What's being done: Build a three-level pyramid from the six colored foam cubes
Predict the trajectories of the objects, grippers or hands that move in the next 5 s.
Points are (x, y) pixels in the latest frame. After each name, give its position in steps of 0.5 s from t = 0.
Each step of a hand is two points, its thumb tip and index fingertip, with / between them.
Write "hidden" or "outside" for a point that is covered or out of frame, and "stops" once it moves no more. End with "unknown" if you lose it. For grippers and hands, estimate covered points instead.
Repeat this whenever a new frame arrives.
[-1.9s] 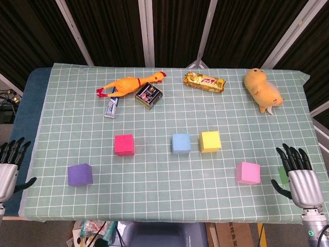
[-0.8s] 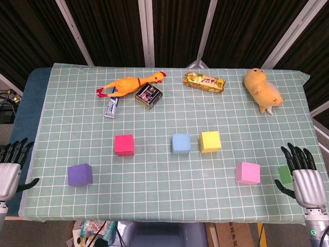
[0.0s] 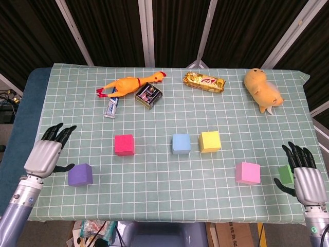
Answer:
red foam cube: (124, 145) (124, 145) (124, 145) (124, 145) (125, 144) (136, 141) (149, 142) (158, 143) (162, 145) (164, 145) (164, 145)
left robot hand: (73, 165)/(76, 127) (99, 159)/(106, 123) (112, 158)/(120, 125) (118, 155)/(126, 124) (123, 152)/(130, 125) (133, 149)/(140, 122) (147, 150)/(153, 123) (156, 151)/(162, 124) (160, 153)/(167, 126) (163, 153)/(170, 127) (163, 152)/(171, 127)

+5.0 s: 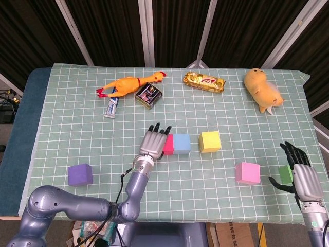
left robot hand: (163, 152)/(171, 127) (163, 152)/(171, 127) (164, 151)/(171, 126) (164, 152)/(171, 126) (164, 153)/(173, 126) (163, 156)/(172, 128) (161, 155)/(170, 125) (150, 149)/(157, 117) (104, 151)/(102, 114) (77, 152)/(69, 112) (70, 151)/(60, 110)
right robot hand: (269, 178)/(280, 144) (269, 178)/(280, 144) (269, 178)/(281, 144) (269, 178)/(281, 144) (269, 178)/(281, 144) (269, 178)/(281, 144) (270, 178)/(281, 144) (272, 178)/(282, 145) (266, 175)/(275, 141) (245, 167)/(245, 134) (223, 160)/(218, 129)

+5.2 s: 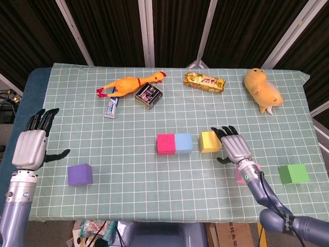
yellow foam cube: (210, 142) (209, 139) (209, 143) (209, 143) (205, 143) (202, 142) (199, 143) stops
left robot hand: (69, 150)/(58, 109) (67, 149)/(55, 108) (66, 148)/(53, 107) (66, 148)/(53, 107) (67, 148)/(54, 107) (67, 148)/(54, 107) (66, 147)/(52, 106) stops
right robot hand: (217, 158)/(212, 128) (212, 153)/(206, 123) (211, 151)/(204, 121) (211, 151)/(205, 124) (207, 151)/(201, 125) (202, 150)/(198, 124) (198, 151)/(195, 125) stops

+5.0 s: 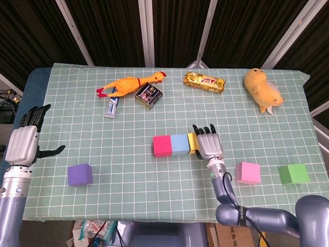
right robot hand: (196, 151)/(193, 125) (196, 151)/(193, 126) (197, 153)/(193, 128) (202, 154)/(199, 129) (209, 156)/(208, 131) (211, 160)/(209, 135) (210, 163)/(208, 139) (208, 165)/(206, 141) (206, 166)/(204, 142) (207, 166)/(204, 141) (217, 162)/(215, 135)

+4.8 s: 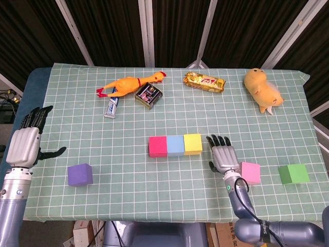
pink foam cube: (248, 173) (248, 173) (248, 173) (248, 173) (248, 173) (245, 169) (217, 146) (199, 142) (186, 139) stops
right robot hand: (210, 162)/(207, 137) (227, 162)/(226, 133) (234, 178)/(231, 149) (240, 183)/(236, 155) (247, 183)/(244, 155) (244, 178)/(242, 149) (219, 157)/(210, 126) (199, 153)/(190, 123) (184, 149)/(175, 120) stops

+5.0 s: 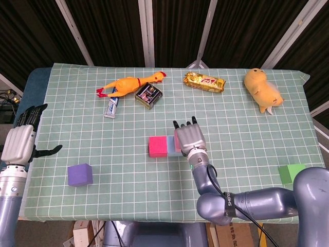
left robot hand: (62, 146)/(47, 104) (62, 146)/(47, 105) (62, 146)/(48, 105) (62, 146)/(48, 104) (62, 146)/(47, 104) (62, 146)/(47, 104) (62, 146)/(47, 104) (62, 146)/(47, 104) (63, 147)/(49, 105) (66, 151)/(54, 110) (60, 170)/(54, 130)
right robot hand: (182, 151)/(174, 121) (183, 151)/(175, 121) (184, 151)/(177, 121) (186, 151)/(178, 122) (185, 151)/(177, 122) (185, 152)/(177, 122) (186, 154)/(177, 123) (190, 156)/(180, 126) (217, 152)/(211, 121) (249, 160)/(249, 129) (261, 158)/(265, 128)

